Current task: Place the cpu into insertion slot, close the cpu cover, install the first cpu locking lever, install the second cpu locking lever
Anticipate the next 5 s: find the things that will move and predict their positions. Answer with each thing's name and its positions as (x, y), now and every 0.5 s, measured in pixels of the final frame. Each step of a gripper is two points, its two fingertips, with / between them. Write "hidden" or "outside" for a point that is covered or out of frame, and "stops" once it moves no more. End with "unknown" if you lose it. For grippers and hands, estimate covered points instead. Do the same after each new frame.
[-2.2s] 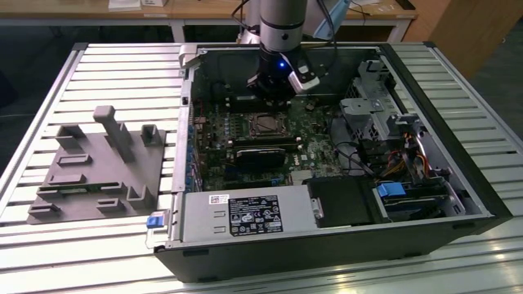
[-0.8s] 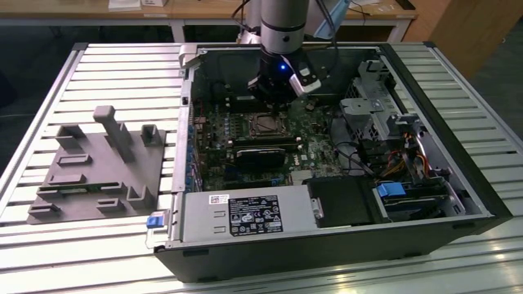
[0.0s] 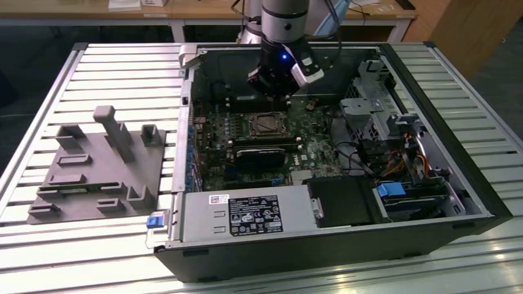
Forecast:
gripper: (276, 112)/(275, 112) (276, 107)/(276, 107) (276, 108)/(276, 108) (277, 112)/(277, 112) (277, 115)/(277, 115) (277, 115)/(277, 115) (278, 119)/(278, 119) (279, 123)/(278, 123) (278, 124)/(278, 124) stops

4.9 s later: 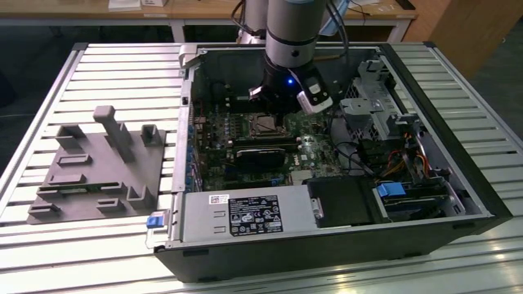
metal cpu locking lever: (280, 127) (278, 128) (276, 129) (274, 129) (273, 130) (272, 131) (271, 132) stops
gripper: (278, 126)/(278, 126) (278, 129)/(278, 129) (273, 132)/(273, 132) (267, 132)/(267, 132) (265, 134)/(264, 134) (264, 135)/(263, 135) (262, 136)/(261, 136) (259, 137)/(258, 137) stops

